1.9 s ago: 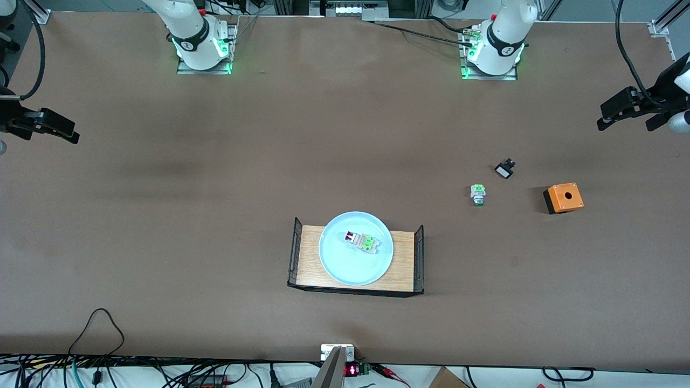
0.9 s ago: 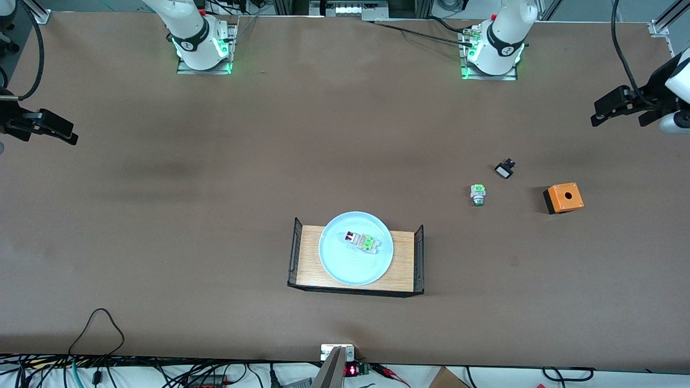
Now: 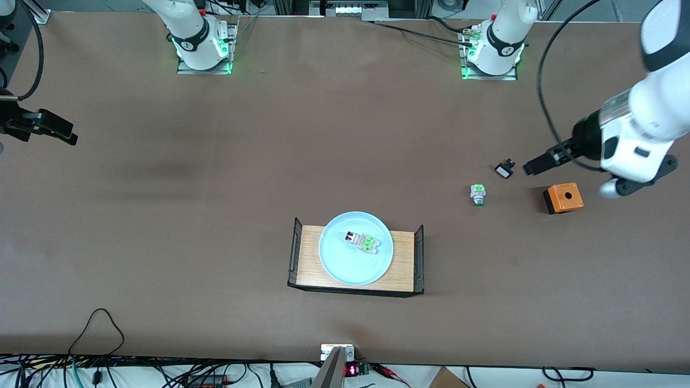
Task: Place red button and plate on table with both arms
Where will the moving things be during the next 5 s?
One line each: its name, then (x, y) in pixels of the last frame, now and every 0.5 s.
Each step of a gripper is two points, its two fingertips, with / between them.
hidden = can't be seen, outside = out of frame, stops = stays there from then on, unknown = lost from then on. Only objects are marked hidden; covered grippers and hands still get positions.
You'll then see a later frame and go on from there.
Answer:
red button with white and green body: (362, 241) (362, 241) (362, 241) (362, 241) (362, 241) (362, 241) (362, 241) (362, 242) (378, 243) (416, 239) (466, 232)
robot's left gripper: (527, 169)/(560, 153) (471, 205)/(497, 180) (431, 229)/(449, 199) (398, 253)/(409, 219) (368, 261)/(376, 230) (363, 260)/(372, 230) (363, 260)/(372, 231) (362, 253)/(367, 239) (372, 255)/(377, 241) (422, 243)/(429, 228) (475, 229)/(487, 219)

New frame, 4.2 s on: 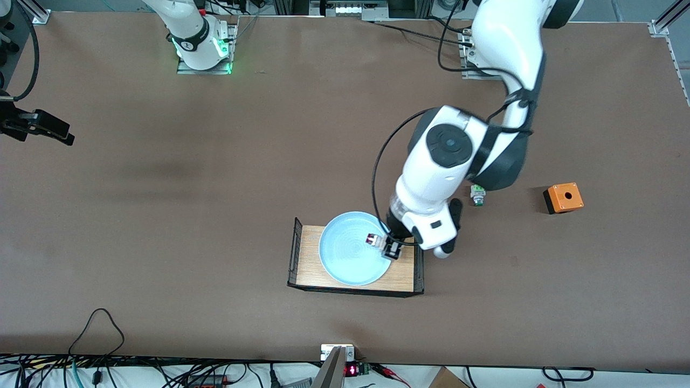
red button with white and green body: (384, 244) (433, 236) (483, 229) (524, 223) (525, 226) stops
robot's left gripper: (386, 254)/(390, 239) (442, 236)/(452, 223) (485, 226)/(499, 218) (525, 233)/(539, 228) (526, 239)/(539, 237) (526, 235)/(538, 234) (521, 234)/(534, 234) (525, 240)/(554, 239) (565, 212)/(601, 211) (593, 165)/(634, 163) (610, 128)/(655, 125)
robot's right gripper: (27, 137)/(70, 141) (27, 140)/(71, 143) (34, 144)/(77, 148) (80, 145)/(118, 152) (168, 144)/(205, 153) (227, 132)/(259, 148) (281, 150)/(309, 171) (306, 181)/(331, 202) (315, 199)/(337, 221) (317, 203)/(337, 225) (318, 206)/(337, 226)

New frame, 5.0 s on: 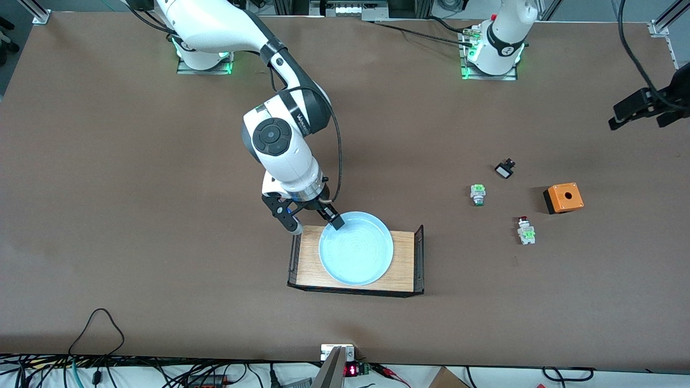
light blue plate: (356, 248) (355, 245) (354, 241) (349, 237) (333, 229) (318, 221) (261, 207) (196, 196) (185, 182) stops
robot's left gripper: (612, 126)/(657, 123) (629, 119)/(676, 115) (631, 119)/(679, 115) (627, 120)/(675, 117) (626, 121)/(674, 118) (626, 121)/(674, 118) (621, 120)/(669, 118) (616, 120)/(665, 118) stops
robot's right gripper: (318, 206)/(337, 226) (326, 207)/(339, 221) (330, 213)/(334, 217) (333, 216)/(334, 216) (333, 211)/(333, 211) (308, 194)/(308, 195) (226, 185)/(227, 186) (162, 184)/(162, 184) (150, 175)/(151, 175) (148, 178)/(149, 178) (152, 184)/(153, 184)

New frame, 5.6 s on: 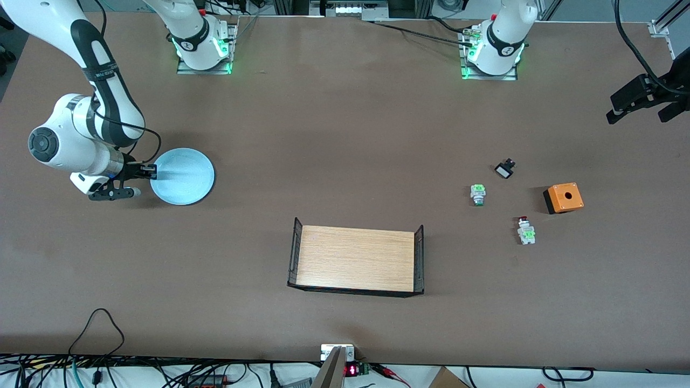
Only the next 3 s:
robot's right gripper: (152, 177)/(153, 177) (138, 177)/(158, 177) (127, 181)/(157, 182) (105, 173)/(138, 177) (62, 177)/(101, 182) (37, 162)/(78, 167) (44, 155)/(85, 160)

